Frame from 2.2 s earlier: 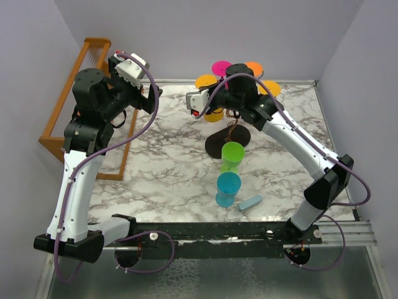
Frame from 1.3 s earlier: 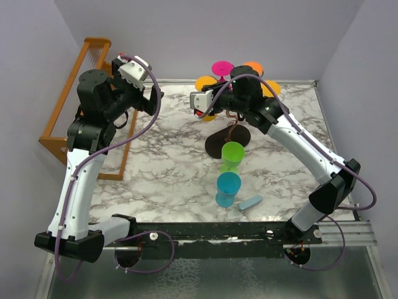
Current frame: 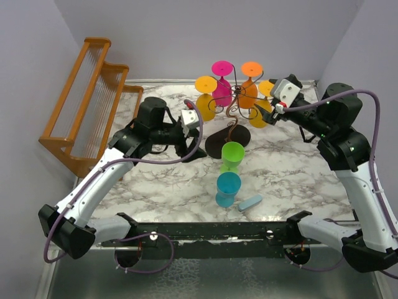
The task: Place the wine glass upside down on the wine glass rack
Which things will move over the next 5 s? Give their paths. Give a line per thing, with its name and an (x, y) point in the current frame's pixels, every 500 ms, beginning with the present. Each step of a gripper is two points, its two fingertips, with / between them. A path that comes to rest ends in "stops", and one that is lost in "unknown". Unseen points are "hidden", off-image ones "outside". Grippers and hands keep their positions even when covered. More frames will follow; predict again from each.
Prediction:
blue wine glass: (228, 189) (228, 189) (227, 189) (221, 192) (217, 193) (208, 172) (200, 146) (197, 111) (199, 84) (201, 76) (202, 76)
robot's left gripper: (203, 137)/(208, 155) (218, 157)/(220, 173) (226, 168)/(227, 181) (226, 178)/(226, 181) (222, 180)/(222, 180) (211, 158)/(211, 158) (190, 128)/(190, 128) (183, 93)/(184, 93) (181, 68)/(181, 68) (182, 63)/(182, 63) (184, 63)/(184, 64)
robot's right gripper: (255, 102)/(269, 80) (259, 101)/(273, 79) (258, 102)/(272, 80) (259, 102)/(273, 81) (260, 101)/(276, 78) (261, 103)/(278, 79) (255, 108)/(269, 83) (243, 108)/(250, 90) (240, 101)/(244, 90) (230, 95)/(233, 89) (228, 88)/(230, 85)

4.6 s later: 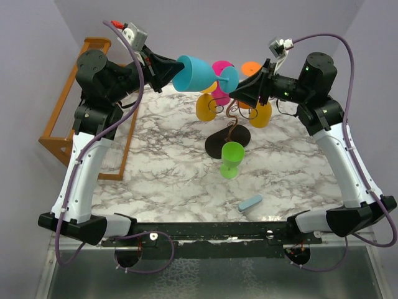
blue wine glass: (201, 75) (202, 76) (207, 80) (214, 88) (219, 107) (221, 131) (218, 129) (219, 126) (220, 124) (217, 122) (215, 121)
robot's left gripper: (183, 63)/(183, 63) (185, 64)/(185, 65) (186, 67)/(188, 69) (176, 71)/(190, 82) (160, 72)/(180, 90) (161, 74)/(181, 91) stops
robot's right gripper: (230, 93)/(233, 88) (228, 87)/(230, 85) (233, 79)/(234, 79) (241, 72)/(242, 71) (245, 84)/(245, 82) (239, 105)/(239, 103) (235, 104)/(236, 103) (235, 101)/(235, 100) (234, 100)/(235, 99) (233, 99)/(234, 98) (229, 97)/(230, 96)

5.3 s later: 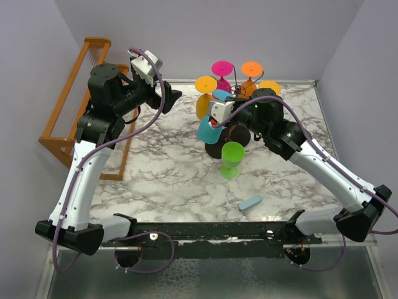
blue wine glass: (212, 121) (210, 123) (207, 126) (207, 130) (211, 127) (215, 128) (219, 128) (218, 124) stops
robot's left gripper: (163, 76)/(182, 92) (163, 79)/(182, 95) (160, 79)/(181, 95) (160, 79)/(180, 95) (160, 79)/(180, 95) (160, 80)/(180, 96) (160, 80)/(180, 96) (160, 80)/(180, 96) (161, 83)/(181, 99) (162, 86)/(181, 102) (161, 91)/(180, 106)
robot's right gripper: (226, 99)/(226, 98) (223, 101)/(223, 100) (220, 102)/(220, 101) (219, 106)/(219, 105) (223, 103)/(223, 102) (224, 107)/(224, 105) (225, 108)/(225, 105) (225, 110)/(226, 103) (228, 118)/(230, 103) (233, 131)/(235, 115) (241, 159)/(240, 142)

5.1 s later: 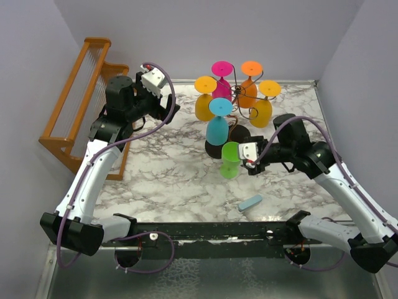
green wine glass: (232, 159) (232, 159) (232, 159) (231, 159) (222, 160) (209, 159) (211, 144) (222, 120) (227, 102) (226, 97) (225, 98)
robot's left gripper: (161, 91)/(180, 106) (160, 91)/(179, 106) (160, 91)/(179, 106) (160, 91)/(179, 106) (160, 92)/(179, 107) (157, 95)/(176, 109) (159, 95)/(178, 108) (162, 79)/(181, 89) (179, 91)/(192, 97) (192, 100)/(197, 103) (198, 104)/(199, 105)
robot's right gripper: (241, 164)/(239, 147) (238, 170)/(235, 155) (236, 170)/(233, 158) (234, 169)/(232, 163) (227, 173)/(227, 171) (216, 165)/(216, 164) (221, 155)/(220, 153) (229, 134)/(229, 133) (230, 116)/(230, 114) (228, 110)/(229, 109) (228, 110)/(228, 108)

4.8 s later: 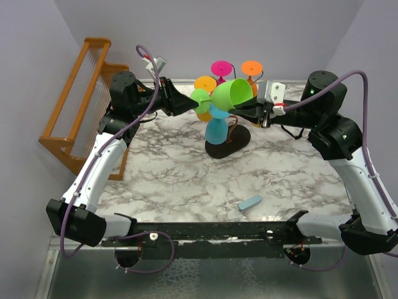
green wine glass: (226, 97) (224, 99) (221, 98) (217, 87) (232, 83) (263, 105) (272, 124) (271, 127) (261, 123) (254, 123) (252, 127)
robot's left gripper: (196, 102)/(199, 103) (199, 104)/(199, 104) (193, 97)/(193, 97) (182, 84)/(182, 84) (189, 69)/(190, 69) (239, 87)/(240, 88) (266, 111)/(266, 111) (262, 108)/(262, 108) (253, 106)/(253, 107) (246, 106)/(246, 107) (243, 107)/(243, 108)
robot's right gripper: (228, 110)/(228, 108) (227, 112)/(227, 109) (229, 126)/(230, 109) (242, 134)/(244, 109) (284, 79)/(305, 61) (319, 74)/(343, 67) (337, 76)/(363, 71) (331, 78)/(357, 71) (327, 78)/(352, 70) stops

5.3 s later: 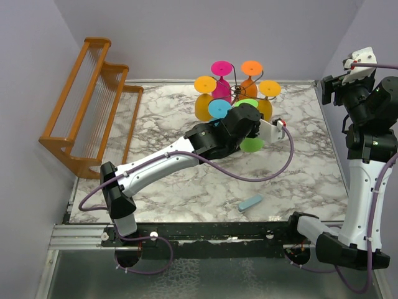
green wine glass: (251, 130) (249, 132) (248, 137) (249, 138) (250, 139) (251, 139) (255, 140) (258, 136) (256, 135) (252, 131) (253, 125)
robot's left gripper: (243, 110)/(243, 111) (241, 111)/(241, 112) (241, 117)/(241, 117) (244, 118)/(244, 119) (244, 119)/(244, 119) (245, 119)/(245, 119) (248, 118)/(248, 119) (251, 115)/(251, 115) (251, 114)/(251, 116) (253, 114)/(253, 120) (254, 117)/(255, 123)
robot's right gripper: (323, 80)/(348, 71) (322, 80)/(347, 71) (320, 81)/(344, 73) (315, 85)/(340, 76) (309, 92)/(335, 81) (298, 103)/(322, 89) (289, 115)/(311, 102) stops

